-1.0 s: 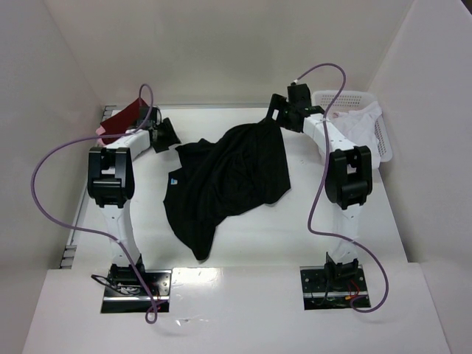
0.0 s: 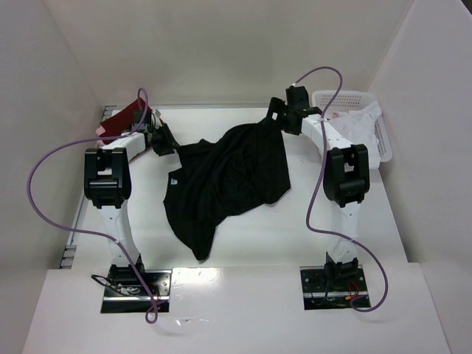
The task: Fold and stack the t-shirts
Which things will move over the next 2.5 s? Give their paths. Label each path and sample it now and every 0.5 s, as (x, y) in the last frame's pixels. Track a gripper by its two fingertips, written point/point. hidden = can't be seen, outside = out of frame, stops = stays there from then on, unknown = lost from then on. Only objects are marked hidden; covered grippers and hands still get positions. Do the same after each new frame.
robot's left gripper: (174, 151)/(181, 148) (177, 150)/(181, 148) (182, 150)/(182, 150) (179, 139)/(179, 139) stops
robot's right gripper: (265, 124)/(284, 131) (264, 119)/(283, 125) (265, 116)/(282, 121) (262, 110)/(273, 113) (262, 118)/(275, 121) (256, 114)/(267, 117)

